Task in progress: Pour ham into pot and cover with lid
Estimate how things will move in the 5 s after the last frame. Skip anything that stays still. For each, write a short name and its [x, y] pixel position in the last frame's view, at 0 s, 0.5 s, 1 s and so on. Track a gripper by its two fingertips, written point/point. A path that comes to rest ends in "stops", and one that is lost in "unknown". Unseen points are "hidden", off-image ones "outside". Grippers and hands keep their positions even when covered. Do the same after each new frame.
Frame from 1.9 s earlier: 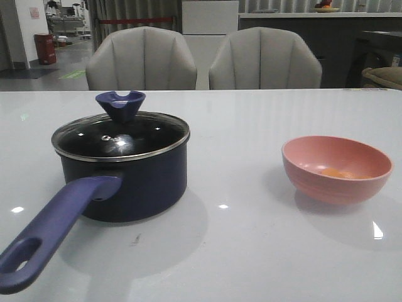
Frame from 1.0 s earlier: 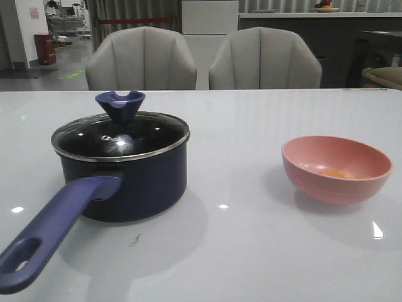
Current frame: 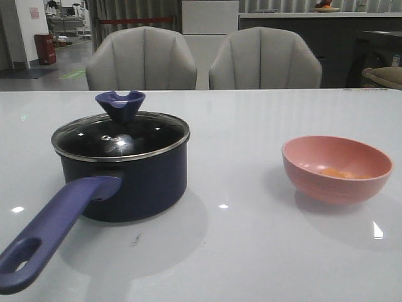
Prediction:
glass lid with blue knob: [121, 131] [121, 131] [121, 131] [121, 131] [121, 131] [121, 131] [121, 131] [121, 131] [118, 114] [44, 91] [11, 141]
left gripper: outside outside outside [67, 55]/[129, 50] [82, 75]/[144, 75] [93, 89]/[153, 92] [93, 103]/[153, 108] [92, 110]/[150, 115] [89, 92]/[146, 96] [26, 69]/[53, 70] outside

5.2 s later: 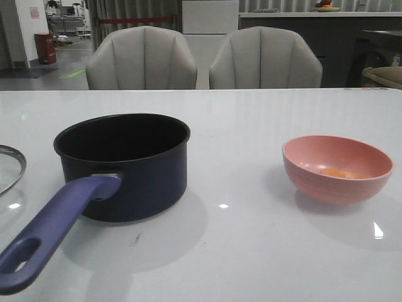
glass lid with blue knob: [9, 170] [12, 190] stops
pink bowl: [337, 169] [337, 169] [337, 169] [337, 169] [337, 169] [337, 169] [337, 169] [337, 169] [337, 169] [338, 169] [331, 153]
orange ham slices: [342, 176] [342, 176] [342, 176] [342, 176] [342, 176] [342, 176] [342, 176] [342, 176] [342, 176] [342, 176] [335, 161]
right gripper: outside outside outside outside outside outside outside outside [385, 125]/[401, 127] [362, 155]/[394, 155] [359, 145]/[384, 144]

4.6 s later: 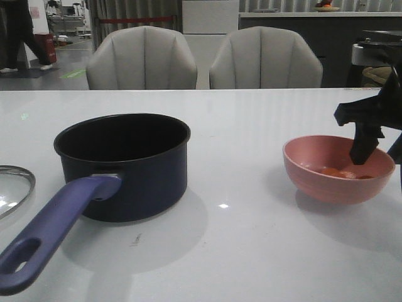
pink bowl: [339, 169] [330, 150] [246, 108] [165, 55] [139, 42] [125, 56] [110, 70] [113, 63] [129, 40] [259, 67] [320, 148]
orange ham slices: [342, 176] [334, 159] [250, 120] [166, 78] hidden hidden hidden hidden hidden hidden hidden
right gripper: [357, 161]/[393, 160] [359, 142]/[382, 141] [281, 97]/[300, 96] [205, 45]/[223, 46] [181, 44]/[196, 46] [166, 72]/[179, 74] [150, 101]/[162, 103] [156, 84]/[170, 85] [176, 32]/[195, 33] [294, 57]/[316, 56] [353, 140]/[373, 141]

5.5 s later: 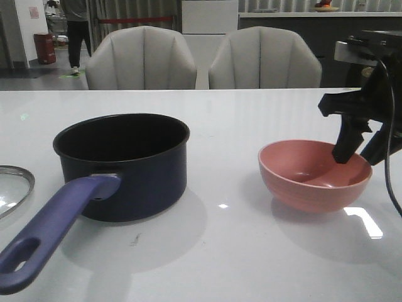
glass lid with blue knob: [13, 191] [13, 191] [13, 191] [13, 191] [13, 191] [13, 191] [13, 191] [13, 191] [13, 191] [13, 191] [19, 181]
right gripper: [340, 160]/[369, 162] [340, 65]/[373, 66] outside outside outside outside outside outside outside outside outside

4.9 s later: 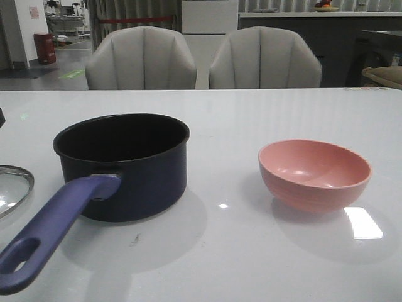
glass lid with blue knob: [13, 191] [43, 142] [74, 94] [108, 109] [122, 122] [120, 119] [120, 125] [119, 129] stops
left gripper: outside outside [48, 61]/[99, 64] [82, 84]/[131, 90] [97, 96]/[144, 105] [97, 94]/[143, 103] [97, 101]/[143, 111] [93, 104]/[143, 116] [90, 67]/[144, 76] [50, 28]/[106, 35] outside

